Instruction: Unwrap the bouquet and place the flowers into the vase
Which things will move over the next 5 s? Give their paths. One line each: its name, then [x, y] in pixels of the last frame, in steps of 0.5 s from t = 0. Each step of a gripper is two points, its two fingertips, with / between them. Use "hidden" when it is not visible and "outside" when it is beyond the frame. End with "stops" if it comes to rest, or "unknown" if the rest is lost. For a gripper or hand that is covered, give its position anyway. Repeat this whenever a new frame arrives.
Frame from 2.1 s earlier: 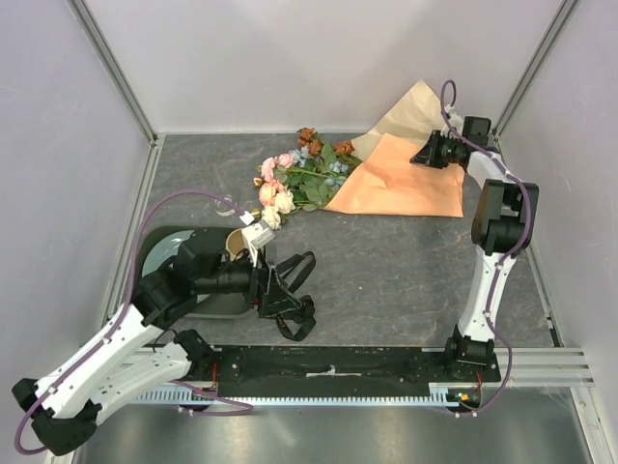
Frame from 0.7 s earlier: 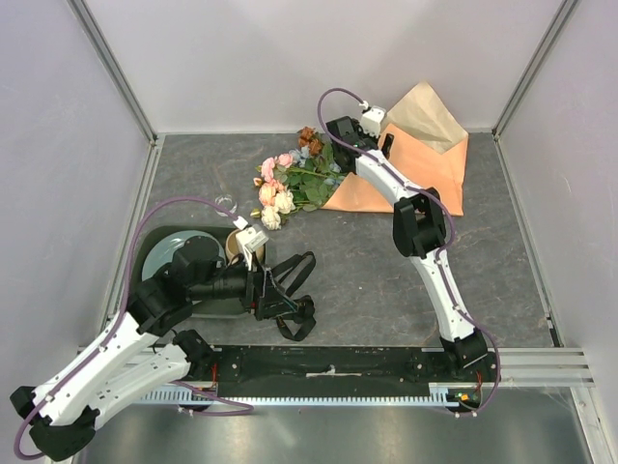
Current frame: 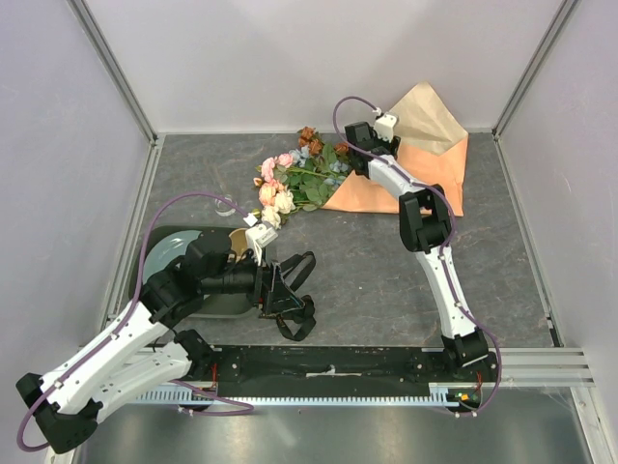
tan and orange wrapping paper: [404, 160] [404, 160] [404, 162] [402, 170] [401, 184] [401, 193] [404, 196] [417, 195] [428, 196] stops
robot's left gripper: [290, 288]/[303, 301] [288, 290]/[300, 304] [285, 291]/[296, 306] [280, 293]/[292, 308] [281, 293]/[292, 308] [278, 291]/[290, 307] [273, 287]/[287, 302] [273, 286]/[288, 301] [273, 286]/[288, 301] [272, 284]/[288, 298] [269, 280]/[287, 293]
robot's right gripper: [384, 151]/[398, 157] [398, 148]/[398, 148] [401, 185]/[401, 185] [383, 226]/[402, 238] [398, 241]/[430, 255] [366, 194]/[401, 199] [376, 206]/[403, 216] [474, 200]/[495, 222] [470, 187]/[498, 205] [353, 183]/[374, 169] [341, 185]/[346, 178]

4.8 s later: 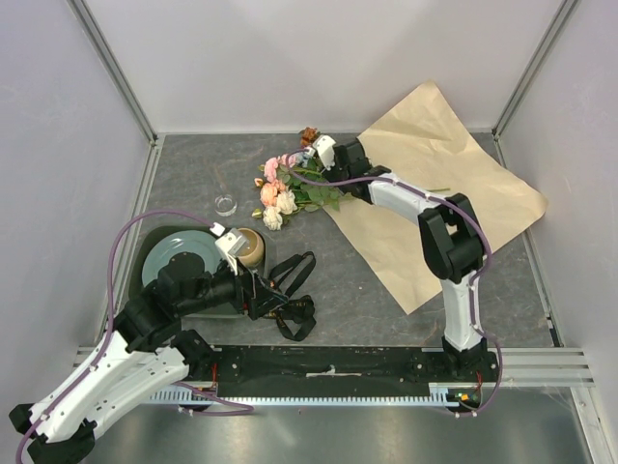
pink flower stem: [355, 180] [355, 180] [355, 180] [355, 180] [354, 180] [353, 180] [353, 180] [348, 178] [340, 164] [332, 149] [326, 144]
robot's left gripper: [271, 282]/[287, 295] [268, 280]/[286, 291] [268, 280]/[286, 290] [268, 280]/[286, 290] [269, 280]/[288, 291] [269, 280]/[288, 291] [269, 280]/[288, 291] [269, 280]/[288, 291] [269, 281]/[288, 291] [301, 245]/[318, 255] [317, 175]/[330, 181]
robot's right gripper: [341, 182]/[349, 173] [343, 186]/[345, 182] [342, 180]/[342, 180] [354, 178]/[358, 172] [358, 186]/[363, 179] [353, 190]/[358, 181] [355, 189]/[359, 182] [349, 185]/[350, 184] [358, 147]/[358, 147] [350, 151]/[351, 150] [327, 181]/[328, 180]

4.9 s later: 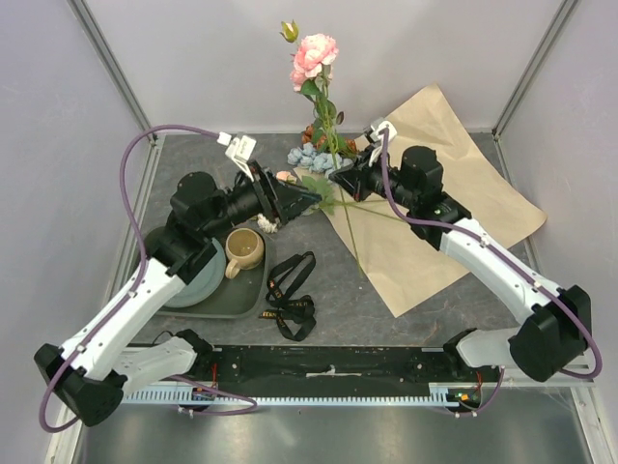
pink flower stem: [327, 142] [324, 147] [318, 153] [313, 158] [265, 123] [179, 50] [145, 31] [155, 54] [162, 64] [167, 70] [177, 81]
robot's left gripper: [309, 189]/[320, 195] [325, 166]/[333, 169] [322, 175]/[331, 178] [328, 179]/[328, 179] [293, 153]/[293, 153] [184, 53]/[184, 53] [155, 52]/[155, 52] [157, 60]/[157, 60] [166, 66]/[166, 66] [175, 76]/[175, 76] [183, 91]/[183, 91]
robot's right gripper: [331, 175]/[331, 174] [323, 185]/[323, 185] [321, 191]/[321, 190] [318, 197]/[318, 197] [320, 197]/[342, 176] [345, 208]/[371, 186] [336, 212]/[362, 193] [332, 213]/[357, 194] stops

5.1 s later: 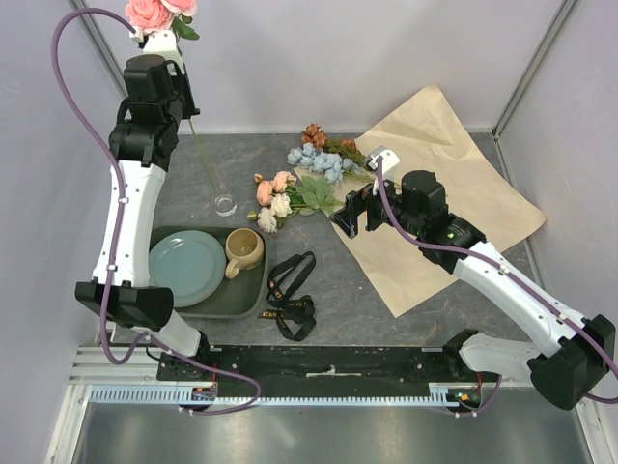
pink flower stem: [179, 83] [188, 93] [185, 98] [183, 100] [179, 103] [177, 104] [179, 104] [181, 99] stops
robot's left gripper: [183, 93]/[183, 93] [191, 113]/[191, 113] [189, 113]/[189, 113] [186, 115]/[186, 115] [182, 118]/[182, 118] [179, 122]/[179, 122] [171, 130]/[185, 124] [166, 142]/[197, 130] [196, 180]/[223, 175] [221, 210]/[241, 211] [226, 217]/[244, 218]
robot's right gripper: [331, 216]/[356, 197] [331, 216]/[356, 198] [331, 218]/[356, 199] [330, 219]/[355, 201] [329, 220]/[354, 202] [329, 220]/[353, 202] [328, 221]/[352, 203] [327, 223]/[352, 207] [345, 216]/[364, 206] [374, 206]/[378, 199] [364, 205]/[368, 191]

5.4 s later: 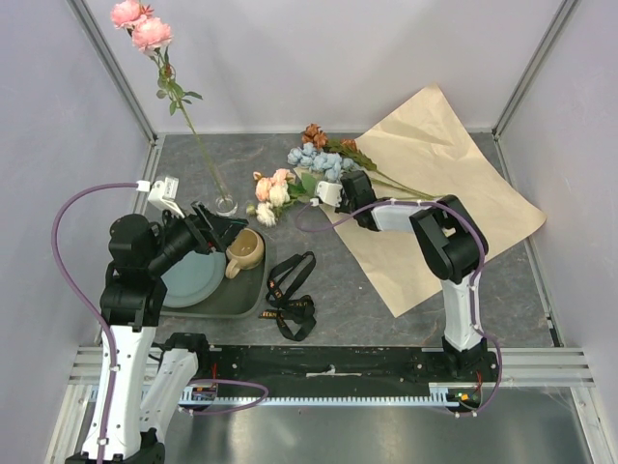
cream white flower stem: [342, 201] [348, 174] [351, 144] [345, 124] [313, 149] [306, 154] [295, 151] [206, 87] [149, 60] [148, 62] [146, 67]
peach flower stem: [345, 199] [345, 199] [345, 199] [328, 221] stops
robot's left gripper: [226, 219]/[245, 219] [227, 220]/[246, 220] [236, 221]/[252, 222] [284, 214]/[294, 218] [326, 182]/[336, 187] [326, 179]/[332, 182] [325, 175]/[325, 175] [240, 100]/[240, 100] [165, 68]/[165, 68] [160, 68]/[160, 68] [159, 72]/[159, 72]
robot's right gripper: [360, 197]/[361, 196] [369, 181]/[369, 181] [370, 168]/[370, 168] [343, 169]/[343, 169] [326, 193]/[326, 193] [324, 196]/[324, 196] [318, 207]/[325, 191] [338, 178]/[368, 161] [339, 182]/[369, 168] stops

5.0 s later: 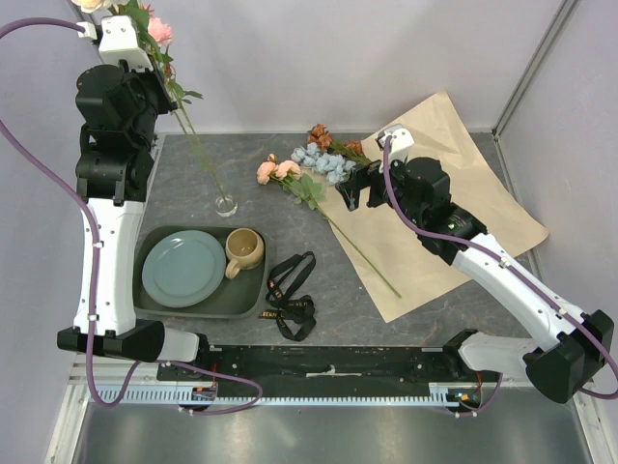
cream white flower stem: [146, 68] [146, 63] [147, 62] [153, 77] [154, 92] [154, 100] [158, 106] [169, 111] [176, 114] [179, 114] [169, 116]
robot's left gripper: [159, 72]/[159, 72] [153, 62]/[153, 62] [159, 65]/[159, 65] [166, 87]/[166, 87] [164, 111]/[164, 111] [170, 121]/[170, 121] [172, 120]/[172, 120] [186, 125]/[186, 125] [190, 130]/[190, 130] [175, 135]/[197, 130] [178, 156]/[205, 148]
robot's right gripper: [338, 183]/[369, 170] [337, 185]/[368, 171] [336, 186]/[367, 173] [336, 186]/[366, 173] [335, 186]/[365, 174] [334, 188]/[364, 175] [333, 189]/[363, 176] [331, 191]/[361, 179] [331, 192]/[361, 180] [330, 192]/[360, 181] [328, 213]/[356, 203]

